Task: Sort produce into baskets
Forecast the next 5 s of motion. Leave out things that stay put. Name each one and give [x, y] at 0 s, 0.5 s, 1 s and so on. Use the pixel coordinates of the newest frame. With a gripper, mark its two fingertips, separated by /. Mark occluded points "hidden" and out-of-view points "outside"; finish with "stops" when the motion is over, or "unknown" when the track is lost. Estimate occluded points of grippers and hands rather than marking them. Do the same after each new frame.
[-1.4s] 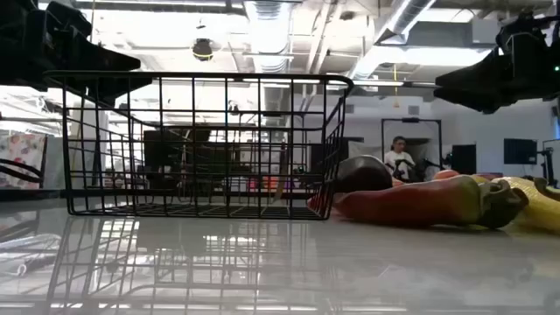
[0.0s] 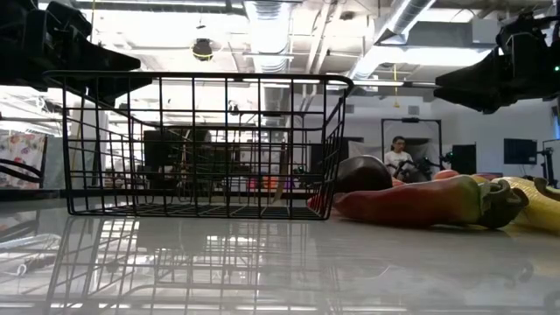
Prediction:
robot's left gripper: [151, 79]/[142, 65] [151, 79]/[142, 65] [151, 79]/[142, 65] [151, 79]/[142, 65] [151, 79]/[142, 65] [151, 79]/[142, 65] [151, 79]/[142, 65] [151, 66]/[142, 52] [152, 68]/[142, 53] [149, 88]/[153, 79] [146, 65]/[150, 51]
robot's right gripper: [436, 86]/[434, 98] [436, 86]/[434, 98] [436, 86]/[434, 98] [436, 86]/[434, 98] [436, 86]/[434, 98] [436, 86]/[434, 98] [436, 86]/[434, 98] [436, 86]/[434, 98] [436, 86]/[434, 98] [435, 75]/[434, 96] [433, 74]/[434, 97]

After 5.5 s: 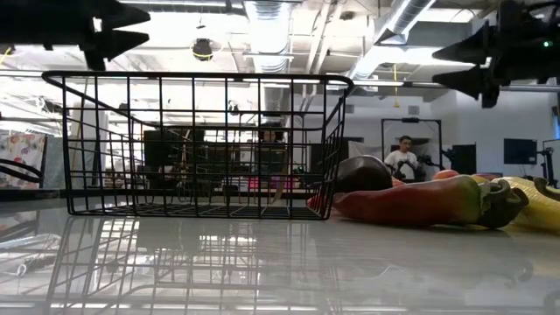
robot's left gripper: [150, 36]/[152, 19] [186, 43]/[189, 31] [185, 37]/[188, 23] [184, 25]/[186, 10] [180, 4]/outside [178, 0]/outside outside outside outside outside outside
robot's right gripper: [431, 57]/[432, 80] [406, 80]/[410, 98] [408, 91]/[406, 107] [411, 56]/[411, 86] [512, 59]/[496, 104] outside outside outside outside outside [346, 32]/[361, 36]

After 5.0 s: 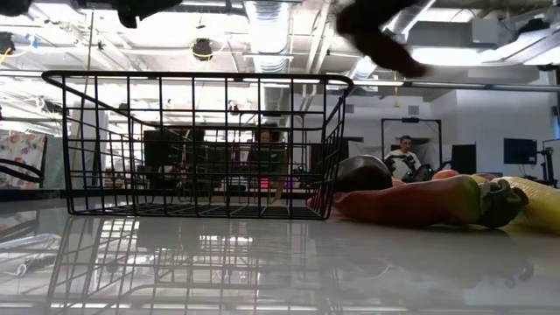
dark red chili pepper: [376, 45] [250, 38] [260, 155] [263, 193] stops
red pepper with green top: [413, 202] [413, 202] [413, 202] [413, 202] [413, 202] [412, 203] [427, 168] [344, 68] [272, 146] [252, 195] [252, 195]
robot's left gripper: outside [181, 1]/outside [180, 7]/outside [184, 12]/outside stops
robot's right gripper: [346, 32]/[361, 36] [234, 21]/[250, 36] [279, 35]/[296, 46] [386, 66]/[395, 78] [400, 157]/[411, 160] [412, 203]/[413, 195] [430, 178]/[429, 174] [365, 65]/[370, 67] [272, 41]/[286, 56] [398, 119]/[410, 120] [443, 198]/[458, 194]

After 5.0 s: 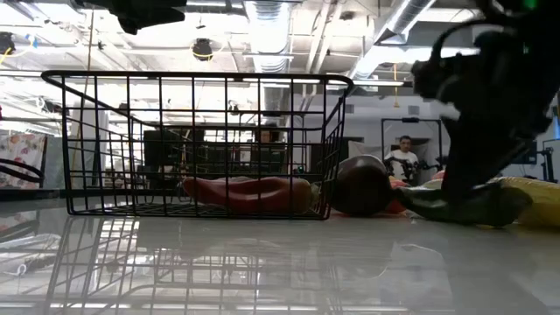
dark red chili pepper: [263, 193] [257, 193] [257, 193] [257, 193] [256, 193] [251, 193] [248, 193] [248, 193] [248, 193] [248, 193] hidden
dark green pepper: [466, 204] [458, 204] [394, 98] [280, 82] [267, 199] hidden hidden hidden hidden hidden hidden
yellow corn cob: [533, 202] [544, 202] [543, 202] [543, 202] [543, 202] [543, 202] [540, 202] [524, 192] [501, 153] [309, 58] [243, 139]
robot's left gripper: [183, 16]/[185, 3] [183, 16]/[185, 3] [184, 14]/[185, 1] [185, 10]/outside [185, 11]/outside [185, 11]/outside [185, 11]/outside [185, 11]/outside [183, 10]/outside [177, 4]/outside [177, 6]/outside
robot's right gripper: [443, 198]/[458, 194] [441, 215]/[450, 212] [367, 86]/[381, 94] [260, 67]/[276, 86] [360, 61]/[379, 81] [529, 119]/outside [558, 186]/outside [518, 214]/[554, 213] [481, 163]/[496, 163] [269, 27]/[284, 42] [306, 60]/[322, 74]

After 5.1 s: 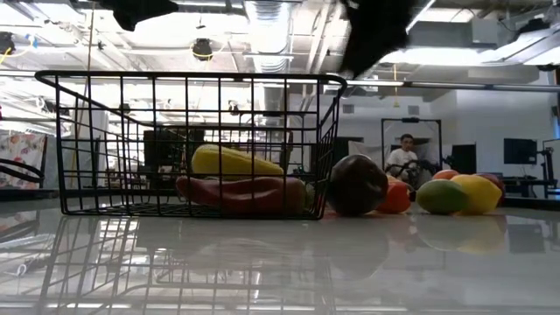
yellow corn cob: [236, 164] [238, 186] [238, 186] [238, 186] [238, 186] [238, 186] hidden hidden hidden hidden hidden
orange carrot: [367, 198] [367, 198] [367, 198] [366, 176] [365, 153] [357, 138] [322, 147] [288, 157] [260, 164] stops
robot's right gripper: [339, 74]/[352, 81] [403, 157]/[406, 155] [390, 179]/[393, 176] [383, 213]/[387, 203] [377, 203]/[382, 197] [372, 112]/[380, 115] [293, 48]/[303, 57] [267, 61]/[281, 74] [349, 53]/[360, 61] [427, 110]/[435, 110] [538, 149]/[542, 155]

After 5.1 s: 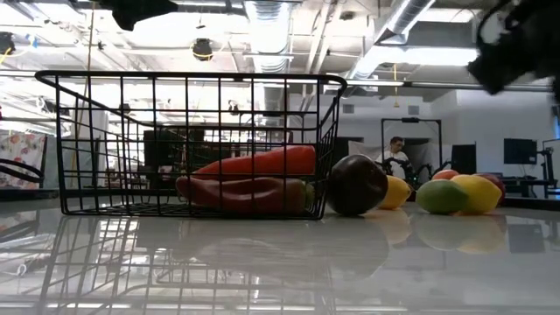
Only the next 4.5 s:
small tan vegetable: hidden hidden hidden hidden hidden [473, 122] [296, 92] hidden hidden hidden
robot's right gripper: outside outside outside outside outside [441, 104]/[452, 111] [269, 65]/[282, 77] [246, 99]/[262, 111] [338, 117]/[351, 120] [375, 177]/[389, 176]

